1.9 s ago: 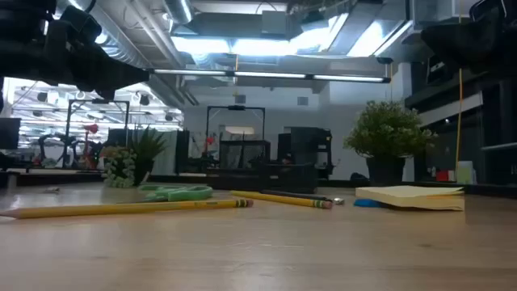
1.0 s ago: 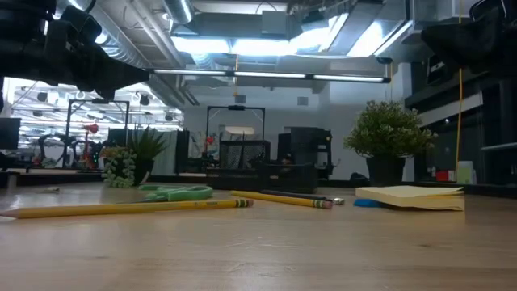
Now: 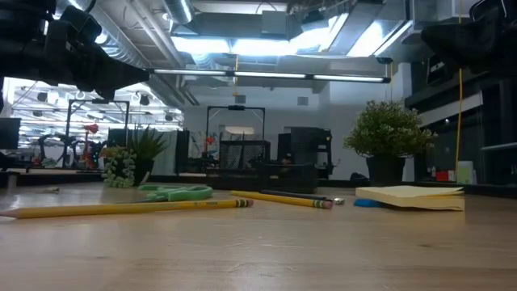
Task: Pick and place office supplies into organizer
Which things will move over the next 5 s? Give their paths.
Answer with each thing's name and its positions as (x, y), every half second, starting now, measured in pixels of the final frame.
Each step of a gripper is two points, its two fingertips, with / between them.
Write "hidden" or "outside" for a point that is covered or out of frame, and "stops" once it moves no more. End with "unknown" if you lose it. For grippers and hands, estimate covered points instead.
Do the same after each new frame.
robot's right gripper: (427, 30)/(423, 33) (427, 30)/(423, 33) (427, 30)/(423, 33) (427, 30)/(423, 33) (426, 30)/(423, 33) (426, 30)/(423, 33) (426, 31)/(423, 34) (426, 43)/(426, 43) (427, 44)/(425, 45) (418, 42)/(417, 43) (405, 36)/(404, 37)

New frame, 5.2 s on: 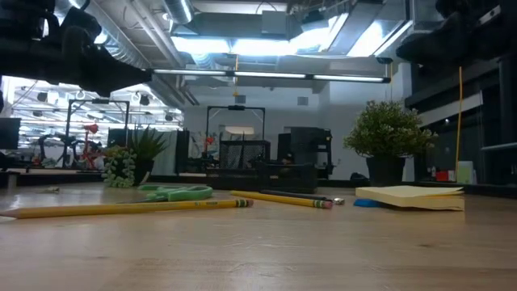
robot's left gripper: (150, 76)/(150, 76) (156, 77)/(156, 77) (161, 79)/(161, 79) (162, 80)/(162, 80) (162, 80)/(162, 80) (162, 80)/(162, 80) (160, 77)/(159, 77) (158, 90)/(158, 90) (156, 88)/(156, 88) (158, 81)/(158, 81) (160, 75)/(160, 75)
robot's right gripper: (399, 50)/(398, 51) (389, 64)/(388, 65) (397, 59)/(395, 60) (392, 68)/(391, 68) (378, 81)/(377, 81) (394, 72)/(394, 72) (385, 80)/(385, 80) (365, 91)/(365, 91) (346, 80)/(346, 80) (316, 83)/(316, 84) (326, 121)/(326, 121)

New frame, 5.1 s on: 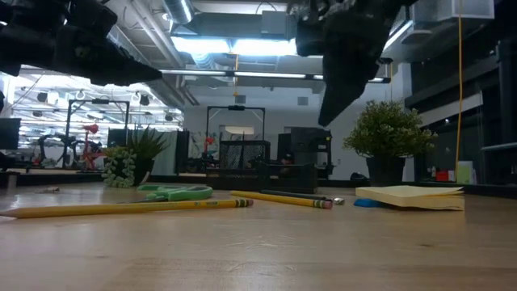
black pen: (301, 196) (301, 196) (301, 196) (298, 196) (295, 195) (291, 194) (287, 178) (286, 181) (285, 189) stops
yellow pencil: (282, 199) (282, 199) (282, 199) (275, 200) (264, 201) (253, 202) stops
yellow pencil: (127, 209) (127, 209) (127, 209) (124, 209) (119, 209) (115, 209) stops
robot's right gripper: (323, 127)/(323, 128) (302, 145)/(306, 148) (292, 164)/(300, 168) (285, 196)/(295, 198) (294, 209)/(300, 206) (296, 204)/(297, 203) (293, 187)/(293, 186) (256, 121)/(256, 121) (286, 152)/(286, 152) (277, 165)/(277, 164) (277, 185)/(277, 183)

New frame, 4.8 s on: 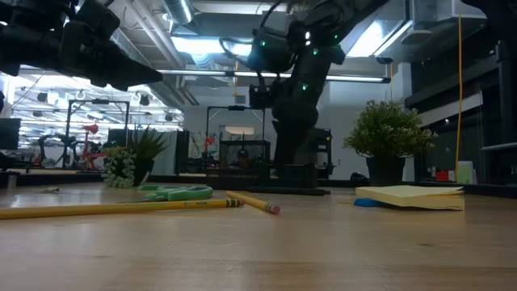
black pen: (285, 191) (285, 191) (285, 191) (286, 191) (288, 192) (288, 192) (288, 192) (282, 173) (268, 133) (255, 110) (238, 99)
robot's right gripper: (277, 172)/(278, 171) (284, 199)/(284, 198) (290, 203)/(291, 202) (296, 204)/(294, 202) (301, 206)/(296, 203) (299, 204)/(297, 203) (298, 203)/(297, 203) (285, 172)/(284, 172) (263, 117)/(263, 118) (263, 105)/(262, 104) (237, 99)/(237, 100)

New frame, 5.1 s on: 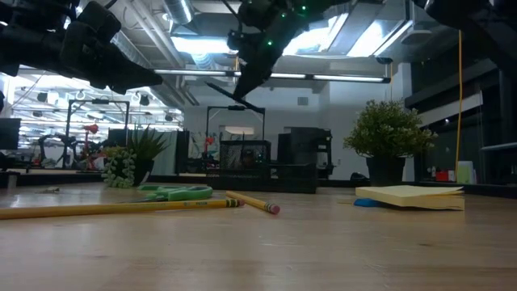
black pen: (234, 98) (224, 117) (221, 122) (228, 125) (231, 122) (233, 119) (234, 106) (253, 91) (251, 87) (251, 102) (240, 122)
robot's right gripper: (233, 97)/(233, 98) (221, 120)/(222, 120) (221, 121)/(222, 121) (228, 126)/(228, 126) (233, 106)/(233, 107) (233, 118)/(234, 119) (232, 102)/(233, 103) (248, 83)/(248, 84) (249, 86)/(249, 87) (253, 98)/(253, 99) (237, 119)/(238, 119)

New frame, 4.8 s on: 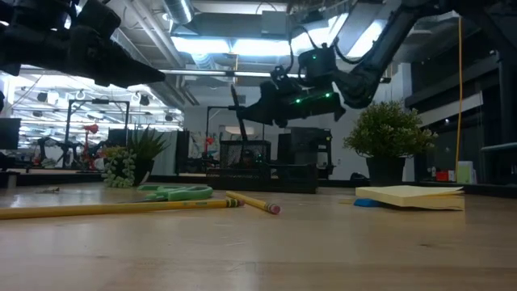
black pen: (240, 116) (239, 132) (239, 148) (238, 158) stops
robot's left gripper: (164, 76)/(164, 76) (164, 76)/(164, 76) (164, 76)/(164, 76) (164, 76)/(164, 76) (163, 76)/(163, 76) (164, 76)/(163, 76) (169, 85)/(169, 85) (173, 131)/(175, 131) (155, 166)/(156, 167) (162, 152)/(165, 150) (157, 180)/(159, 182)
robot's right gripper: (238, 114)/(239, 115) (238, 127)/(240, 128) (238, 126)/(240, 127) (239, 93)/(241, 96) (224, 84)/(224, 84) (239, 121)/(239, 122) (267, 122)/(267, 122) (270, 126)/(270, 126) (268, 104)/(268, 104) stops

